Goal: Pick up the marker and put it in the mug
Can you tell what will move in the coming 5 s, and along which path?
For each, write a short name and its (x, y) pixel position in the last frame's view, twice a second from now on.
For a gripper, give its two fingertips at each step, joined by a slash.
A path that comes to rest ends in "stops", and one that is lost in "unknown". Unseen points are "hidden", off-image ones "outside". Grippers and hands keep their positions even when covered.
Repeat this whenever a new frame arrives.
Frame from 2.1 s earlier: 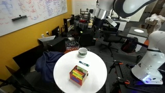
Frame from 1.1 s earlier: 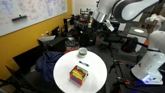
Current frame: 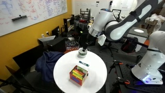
gripper: (87, 46)/(83, 51) (85, 50)/(81, 54) (85, 53)/(81, 57) (84, 55)/(80, 59) (84, 56)/(80, 60) (85, 58)/(81, 62) (86, 59)/(82, 63) (86, 60)/(81, 64) (85, 60)/(81, 64) (83, 61)/(81, 63) (83, 61)/(82, 62)

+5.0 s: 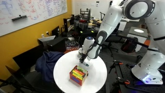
green marker: (84, 64) (83, 62) (84, 59) (85, 55) (87, 51) (87, 50) (87, 49) (88, 48) (87, 48) (86, 48) hidden
gripper: (83, 61)/(82, 62) (81, 61)/(81, 61) (81, 57)/(80, 58) (83, 53)/(82, 54) (84, 49)/(83, 49) (85, 47)/(84, 47) (87, 46)/(86, 47) (87, 44)/(86, 45) (86, 43)/(85, 43) (85, 42)/(84, 42) (84, 41)/(83, 42)

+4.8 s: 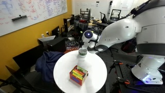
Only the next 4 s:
gripper: (85, 41)/(83, 42) (83, 41)/(82, 41) (83, 41)/(80, 42) (85, 40)/(78, 42) (84, 39)/(78, 41) (82, 39)/(76, 40) (79, 39)/(73, 40) (76, 41)/(70, 43) (74, 42)/(68, 43)

